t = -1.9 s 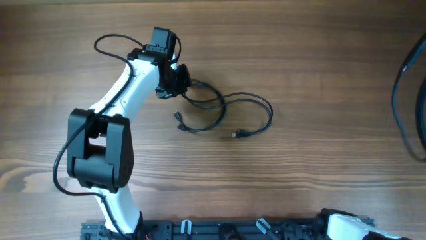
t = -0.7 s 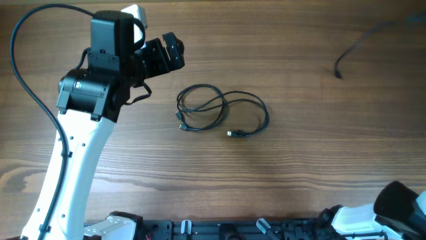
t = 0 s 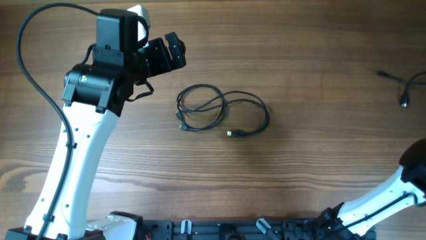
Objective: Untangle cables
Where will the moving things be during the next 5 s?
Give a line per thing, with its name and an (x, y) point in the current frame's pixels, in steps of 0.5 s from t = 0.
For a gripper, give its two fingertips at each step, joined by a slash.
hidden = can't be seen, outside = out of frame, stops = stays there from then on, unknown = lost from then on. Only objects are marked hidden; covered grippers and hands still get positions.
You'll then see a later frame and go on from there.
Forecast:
black cable: (416, 83) (408, 90) (402, 99) (400, 102) (400, 102) (400, 102) (392, 97) (388, 97) (386, 97) (385, 97) (382, 95)
robot's right gripper: outside outside (422, 50)/outside (412, 47)/outside (395, 56)/(412, 61) (383, 70)/(395, 73) (387, 72)/(387, 72) (425, 29)/outside (374, 71)/(393, 78) (366, 84)/(382, 90) (371, 81)/(376, 83)

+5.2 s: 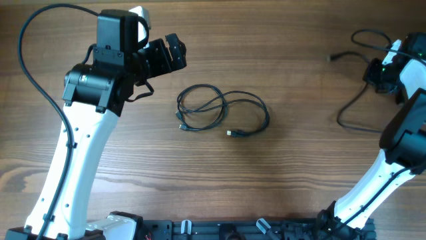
black cable: (380, 95) (399, 100) (410, 105) stops
black cable with small plugs: (201, 108) (201, 108) (201, 108) (201, 108) (201, 108) (201, 108) (201, 108) (201, 108) (200, 108) (201, 87) (201, 78)
black USB cable: (230, 112) (230, 112) (230, 112) (230, 112) (230, 112) (230, 112) (230, 112) (230, 112) (228, 110) (231, 65) (222, 40)
robot's left gripper: (150, 58)/(184, 48) (150, 58)/(184, 48) (150, 58)/(184, 48) (150, 58)/(184, 48) (150, 65)/(184, 55) (170, 85)/(198, 76) (187, 89)/(209, 100) (203, 95)/(215, 106) (209, 103)/(209, 103) (212, 37)/(212, 37) outside
robot's right gripper: (371, 78)/(371, 78) outside outside (419, 42)/outside (317, 46)/(344, 56) (298, 55)/(325, 62) (298, 55)/(325, 63) (298, 56)/(324, 64) (299, 57)/(327, 66) stops

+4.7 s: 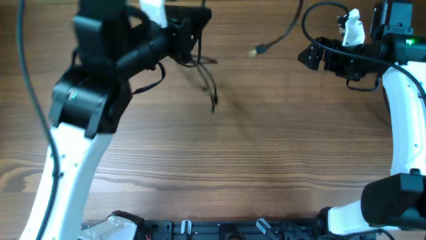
black cable with small plugs: (201, 73) (200, 81) (201, 88) (210, 90) (242, 87) (274, 85) (250, 87) (250, 87) (249, 86) (287, 55) (356, 20)
black USB cable: (233, 37) (215, 42) (199, 47) (188, 50) (131, 65) (75, 80) (148, 73) (166, 75) (167, 76) (170, 77) (175, 77)
robot's left gripper: (208, 11)/(208, 11) outside outside (159, 0)/(159, 0) (124, 46)/(124, 45) (65, 53)/(65, 53) (136, 70)/(136, 70) (148, 68)/(148, 68) (148, 68)/(148, 68) (157, 69)/(157, 69) (157, 69)/(157, 69)
robot's right gripper: (299, 58)/(327, 66) (290, 60)/(314, 62) (212, 76)/(218, 50) (226, 62)/(226, 62) (290, 77)/(290, 77) (304, 63)/(304, 63) (274, 63)/(275, 63) (274, 63)/(274, 63) (274, 63)/(274, 63) (290, 10)/(290, 10) outside

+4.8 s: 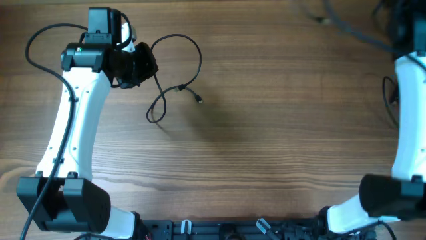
black cable with small plugs: (346, 10) (371, 34) (394, 57) stops
black USB cable: (173, 77) (179, 76) (185, 76) (220, 94) (261, 116) (264, 117) (264, 117) (263, 117) (262, 117) (260, 116) (283, 91)
robot's left gripper: (157, 69)/(157, 69) (157, 69)/(157, 69) (171, 67)/(171, 67) (222, 62)/(223, 62) (192, 75)/(217, 66) (133, 75)/(160, 56) (121, 76)/(147, 55) stops
robot's right gripper: outside (409, 24)/outside outside outside/(411, 14) (327, 15)/(355, 24) (269, 76)/(293, 77) (255, 108)/(271, 105) (256, 105)/(269, 102) (257, 108)/(265, 105) (261, 106)/(261, 106) (284, 81)/(285, 81)

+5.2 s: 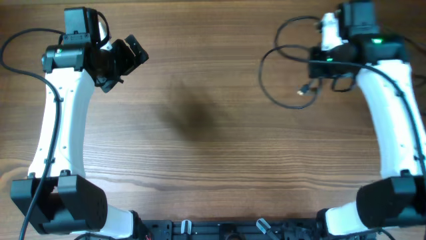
black USB cable: (298, 75) (346, 86) (394, 97) (401, 109) (405, 110) stops
robot's right gripper: (314, 67)/(315, 67) (408, 72)/(408, 73) outside outside (405, 58)/outside (321, 72)/(359, 73) (323, 72)/(360, 74) (308, 65)/(349, 55) (307, 115)/(348, 106) (299, 126)/(335, 118) (298, 126)/(334, 119)

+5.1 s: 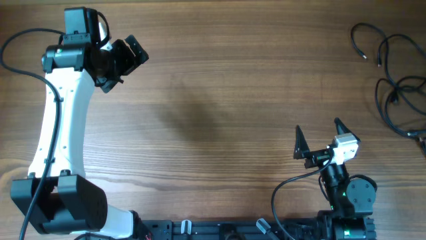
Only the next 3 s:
robot's left gripper: (121, 76)/(147, 55) (121, 76)/(147, 55) (103, 73)/(133, 55) (104, 104)/(136, 99) (109, 118)/(146, 120) (116, 126)/(152, 128) (117, 126)/(152, 128)

